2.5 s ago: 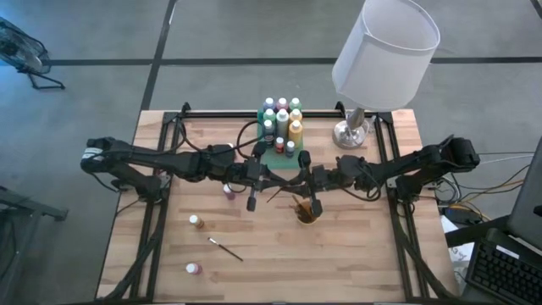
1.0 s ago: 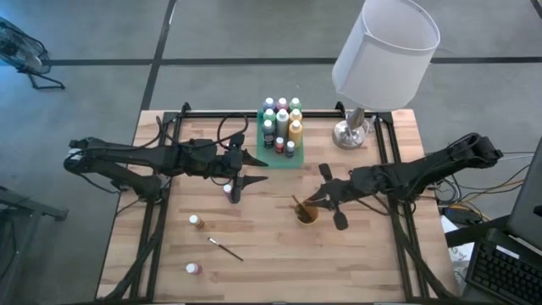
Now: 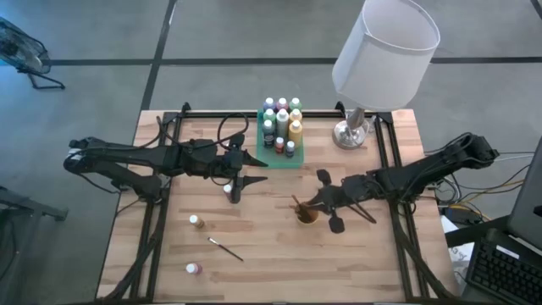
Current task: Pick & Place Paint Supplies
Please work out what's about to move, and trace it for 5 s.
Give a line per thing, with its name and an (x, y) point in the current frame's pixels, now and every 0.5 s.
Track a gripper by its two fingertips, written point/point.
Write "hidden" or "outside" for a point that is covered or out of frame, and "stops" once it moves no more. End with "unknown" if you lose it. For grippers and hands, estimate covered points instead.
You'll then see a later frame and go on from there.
robot's left gripper: (267, 163)/(267, 175) (267, 163)/(267, 175) (267, 163)/(267, 175) (267, 163)/(267, 175) (267, 164)/(267, 175) (267, 164)/(267, 176) (267, 164)/(266, 176) (267, 164)/(267, 176) (259, 165)/(260, 175) (239, 160)/(243, 168) (220, 133)/(228, 138)
robot's right gripper: (304, 207)/(303, 207) (305, 208)/(305, 208) (306, 210)/(305, 206) (307, 213)/(305, 202) (318, 208)/(317, 198) (332, 196)/(332, 191) (332, 194)/(332, 192) (329, 197)/(328, 194) (330, 193)/(329, 190) (349, 186)/(349, 186) (356, 183)/(356, 183)

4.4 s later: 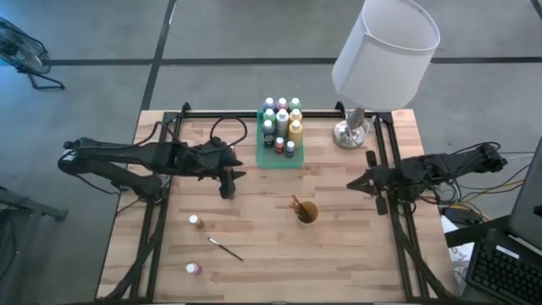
dark red paint bottle: (231, 152) (231, 152) (231, 152) (231, 152) hidden hidden hidden (256, 140) (267, 142) (269, 143) hidden
robot's left gripper: (242, 162)/(245, 171) (221, 136)/(229, 140) (222, 134)/(229, 138) (225, 139)/(232, 143) (226, 144)/(233, 148) (227, 144)/(232, 147) (231, 140)/(236, 143) (249, 129)/(254, 132) (259, 136)/(264, 140) (262, 136)/(267, 140) (266, 139)/(271, 143)

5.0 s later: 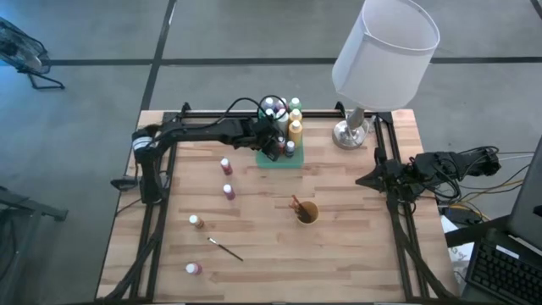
robot's left gripper: (266, 139)/(271, 143) (265, 139)/(270, 143) (265, 139)/(270, 143) (267, 139)/(272, 143) (267, 138)/(274, 144) (259, 139)/(266, 146) (248, 145)/(254, 153) (240, 151)/(245, 160) (237, 183)/(241, 192) (221, 203)/(225, 213) (198, 221)/(205, 228)

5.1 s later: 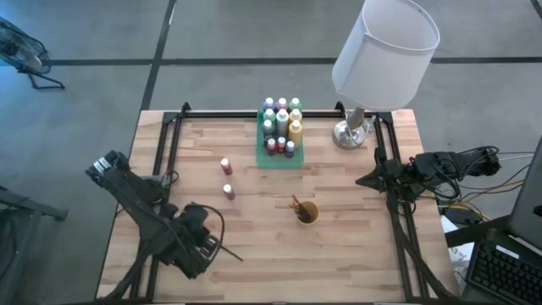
brown paint bottle: hidden (196, 221) (196, 221) (196, 221) (197, 221) (198, 221) hidden hidden (210, 218) (238, 213) (261, 175)
robot's left gripper: (196, 222)/(204, 228) (188, 220)/(197, 223) (182, 214)/(195, 219) (187, 216)/(201, 222) (187, 217)/(201, 222) (188, 218)/(200, 222) (191, 219)/(198, 222) (191, 218)/(198, 220) (197, 216)/(204, 219) (235, 210)/(241, 214) (255, 169)/(260, 173)

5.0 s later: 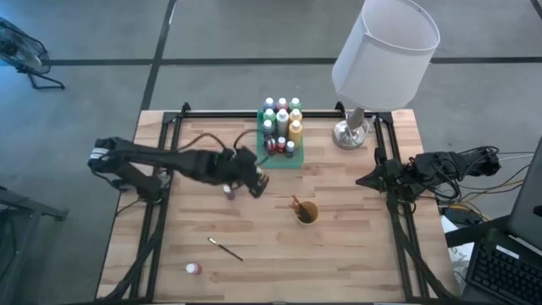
brown paint bottle: (261, 175) (262, 149) (263, 147) (263, 144) hidden hidden hidden hidden (264, 147) stops
robot's left gripper: (255, 169)/(260, 173) (255, 144)/(260, 149) (253, 137)/(258, 141) (254, 135)/(260, 139) (257, 138)/(262, 142) (260, 141)/(265, 145) (261, 140)/(268, 145) (258, 133)/(267, 140) (250, 126)/(259, 133) (242, 134)/(250, 143) (230, 149)/(238, 158)

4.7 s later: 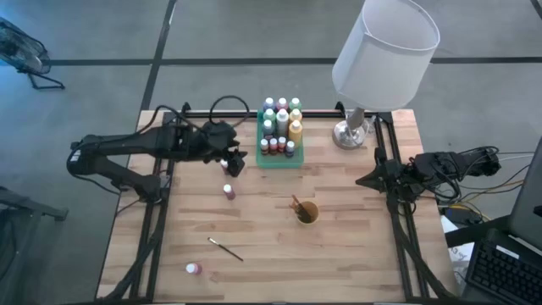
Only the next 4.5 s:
robot's left gripper: (238, 142)/(246, 152) (227, 153)/(236, 162) (217, 155)/(225, 164) (206, 164)/(216, 171) (213, 181)/(220, 191) (219, 186)/(225, 197) (224, 186)/(229, 196) (226, 186)/(230, 196) (214, 196)/(218, 205) (200, 236)/(201, 241)

